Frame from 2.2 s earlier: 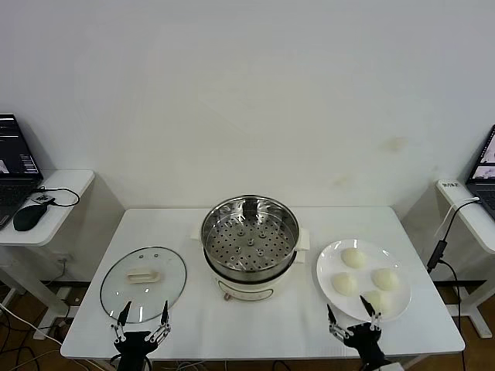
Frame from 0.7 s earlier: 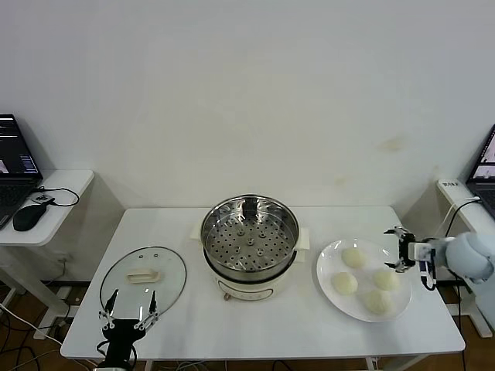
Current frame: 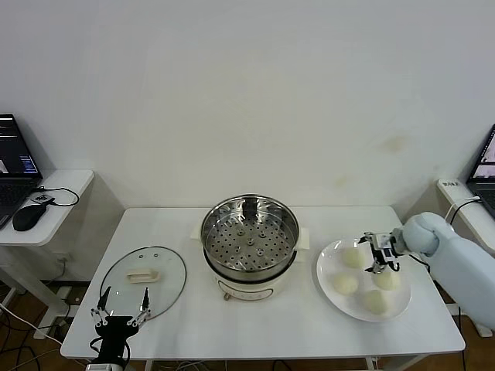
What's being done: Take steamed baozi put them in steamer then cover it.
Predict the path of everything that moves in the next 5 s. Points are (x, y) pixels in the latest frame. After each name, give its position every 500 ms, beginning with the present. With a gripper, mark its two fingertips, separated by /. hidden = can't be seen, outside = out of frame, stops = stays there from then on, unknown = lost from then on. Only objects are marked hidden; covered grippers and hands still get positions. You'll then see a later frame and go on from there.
white baozi: (353, 257) (353, 257) (353, 256) (360, 243) (332, 202) (283, 193) (247, 206) (245, 214) stops
left gripper: (110, 286)/(147, 287) (108, 285)/(145, 285) (107, 284)/(144, 284) (110, 281)/(148, 281) (109, 278)/(146, 279) (105, 276)/(143, 277) (102, 275)/(140, 275) (103, 274)/(141, 274) (104, 271)/(142, 273) (110, 269)/(148, 272) (113, 269)/(151, 272)
right gripper: (364, 271)/(358, 243) (359, 268)/(353, 244) (353, 265)/(350, 245) (362, 254)/(357, 233) (334, 213)/(329, 190) (289, 202)/(277, 182) (258, 212)/(238, 197) (259, 218)/(234, 202) (263, 216)/(237, 198) (296, 222)/(277, 197) (338, 251)/(324, 222)

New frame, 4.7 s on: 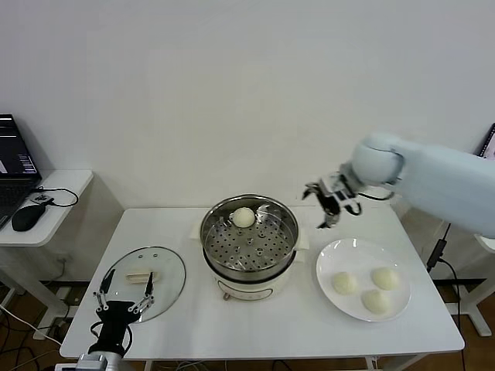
white baozi: (344, 283) (344, 283) (344, 283) (345, 282) (346, 280) (340, 274) (305, 246) (271, 219) (249, 214) (236, 225) (223, 235)
right gripper: (317, 227)/(302, 199) (351, 268)/(338, 237) (363, 290)/(350, 260) (358, 293)/(347, 266) (353, 291)/(344, 268) (342, 284)/(335, 263) (308, 256)/(302, 235) (275, 229)/(269, 208) (257, 220)/(250, 199) (249, 224)/(240, 203) (241, 227)/(231, 207)

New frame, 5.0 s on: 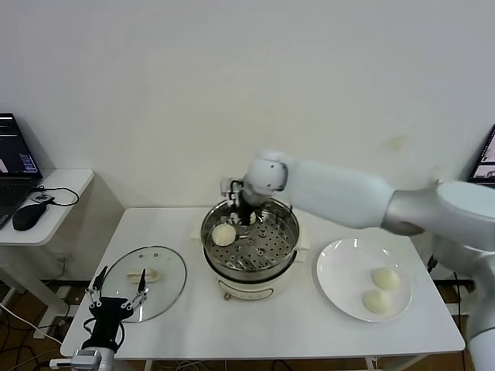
white baozi: (376, 301) (376, 301) (376, 301) (376, 301) (376, 301) (376, 300) (372, 278) (344, 230) (290, 212) (255, 232) (246, 247)
right gripper: (241, 227)/(231, 207) (309, 249)/(297, 224) (376, 271)/(362, 241) (391, 303)/(375, 273) (387, 313)/(373, 283) (383, 310)/(372, 285) (377, 288)/(369, 267) (348, 241)/(342, 219) (297, 221)/(287, 200) (267, 238)/(249, 221) (259, 250)/(237, 235)

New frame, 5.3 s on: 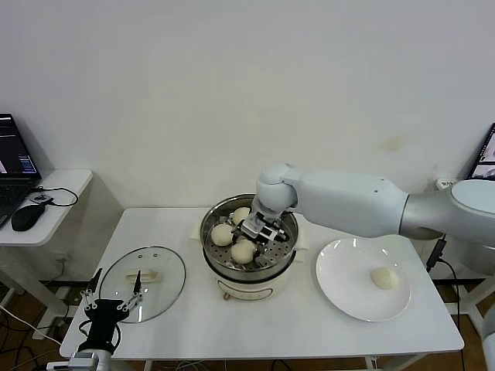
white baozi: (385, 278) (385, 278) (385, 278) (385, 278) (385, 278) (385, 278) (385, 278) (387, 273) (374, 243) (330, 207) (296, 205)
right gripper: (258, 254)/(234, 239) (271, 243)/(244, 224) (330, 233)/(314, 205) (377, 262)/(364, 232) (397, 283)/(387, 254) (393, 288)/(384, 260) (388, 289)/(381, 265) (388, 284)/(383, 262) (375, 255)/(372, 233) (331, 219)/(329, 195) (297, 216)/(294, 193)

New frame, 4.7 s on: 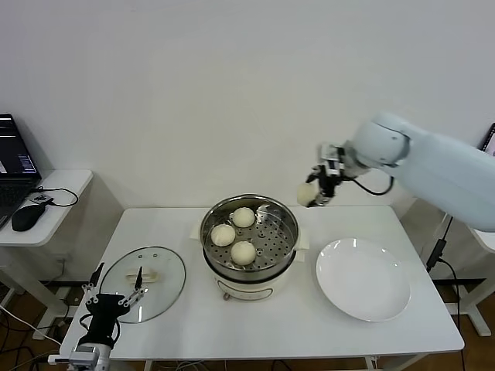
white baozi: (308, 194) (288, 212) (268, 230) stops
left gripper: (103, 262)/(142, 266) (102, 262)/(141, 266) (102, 261)/(140, 265) (101, 260)/(138, 264) (99, 259)/(138, 261) (101, 262)/(139, 266) (103, 265)/(140, 270) (113, 270)/(138, 285) (121, 271)/(132, 290) (129, 261)/(136, 280) (135, 253)/(140, 274)
right gripper: (307, 206)/(306, 182) (290, 223)/(286, 200) (274, 240)/(266, 219) (275, 247)/(268, 221) (275, 236)/(271, 210) (288, 224)/(298, 202) (301, 212)/(326, 193) (360, 235)/(396, 228) (397, 265)/(437, 266) (413, 283)/(454, 288) (418, 292)/(460, 298)

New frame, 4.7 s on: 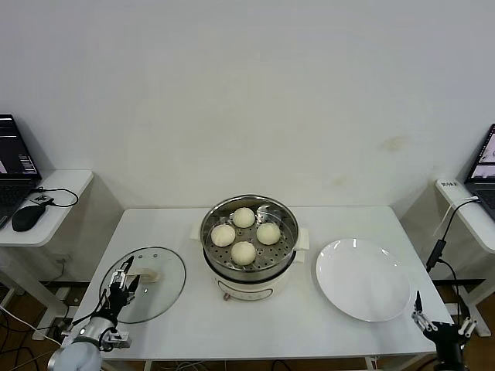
glass lid with cream handle: (143, 284) (143, 283) (140, 282) (134, 278) (129, 275) (125, 252) (155, 230) (198, 220) (220, 221) (233, 225) (245, 228)
left gripper: (133, 256)/(139, 274) (136, 251)/(141, 273) (136, 249)/(139, 271) (131, 248)/(132, 267) (126, 248)/(125, 263) (120, 224)/(119, 238) (151, 199)/(150, 215) (195, 189)/(194, 205) (217, 191)/(217, 207) (230, 195)/(229, 211) (243, 199)/(242, 215)
right gripper: (418, 290)/(459, 296) (419, 294)/(460, 299) (418, 297)/(459, 301) (414, 296)/(455, 301) (410, 296)/(452, 301) (393, 293)/(432, 294) (373, 291)/(408, 289) (357, 291)/(391, 287) (350, 293)/(383, 288) (346, 296)/(378, 290) (342, 299)/(374, 293)

